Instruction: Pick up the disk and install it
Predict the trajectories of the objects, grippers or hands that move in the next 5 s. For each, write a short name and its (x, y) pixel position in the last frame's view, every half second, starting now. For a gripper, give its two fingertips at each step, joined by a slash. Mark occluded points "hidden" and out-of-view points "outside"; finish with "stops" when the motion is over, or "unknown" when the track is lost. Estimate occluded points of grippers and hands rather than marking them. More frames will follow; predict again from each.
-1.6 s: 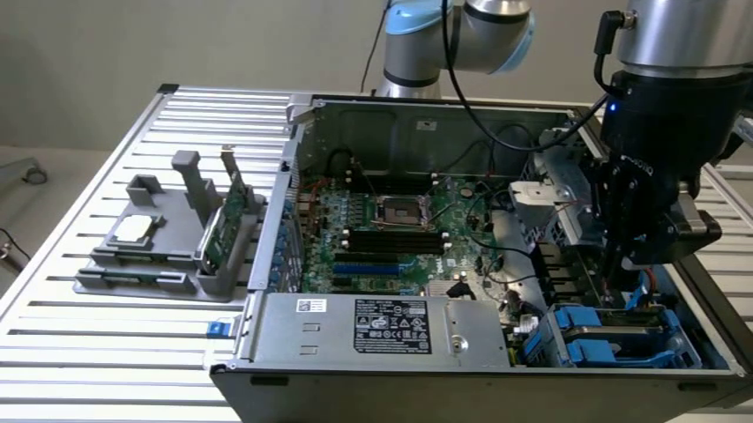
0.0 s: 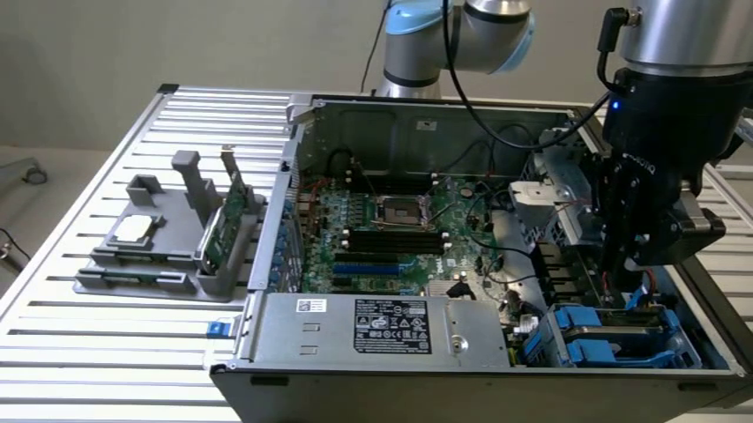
black drive connector with blue and red cables: (627, 282) (626, 283) (625, 283) (625, 285) (624, 285) (623, 284) (622, 286) (622, 288) (622, 290) (622, 294) (622, 297)
gripper: (624, 285)/(612, 269) (622, 285)/(610, 269) (621, 286)/(609, 270) (622, 289)/(610, 272) (621, 290)/(610, 272) (619, 288)/(611, 274) (617, 284)/(613, 279) (619, 289)/(616, 283) (620, 294)/(617, 288) (619, 298)/(617, 291) (620, 303)/(617, 297)

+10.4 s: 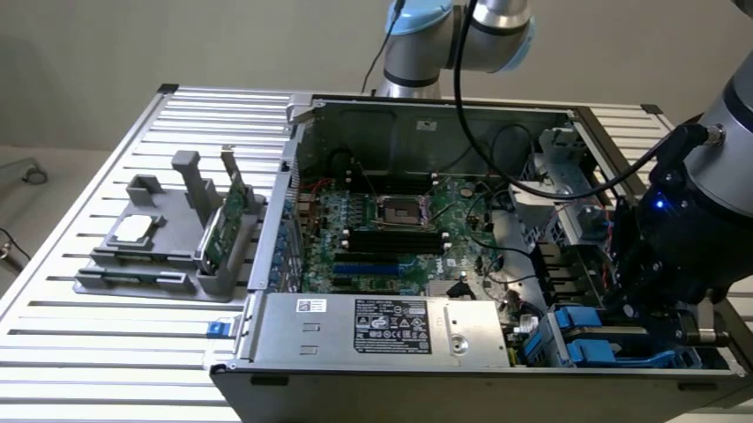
gripper: (619, 312)/(617, 305) (619, 313)/(617, 307) (619, 315)/(617, 308) (619, 316)/(617, 310) (619, 317)/(617, 310) (621, 322)/(615, 305) (624, 322)/(616, 301) (623, 321)/(616, 300) (611, 324)/(604, 302) (600, 325)/(592, 303) (593, 325)/(586, 302)

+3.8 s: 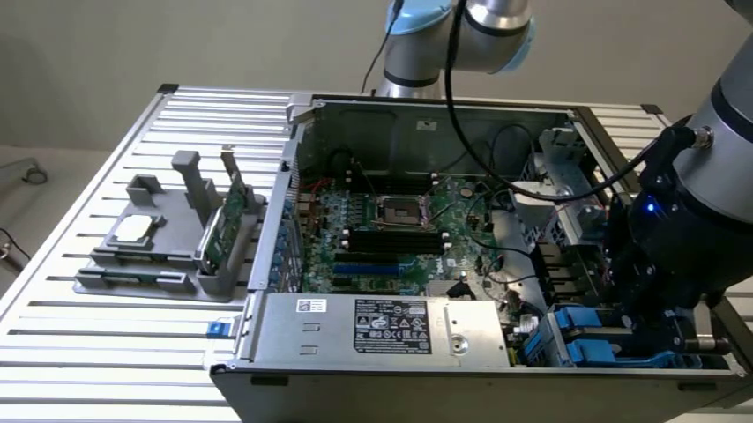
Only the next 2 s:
gripper: (617, 323)/(609, 301) (604, 325)/(596, 303) (595, 326)/(588, 303) (590, 323)/(583, 301) (578, 322)/(572, 300)

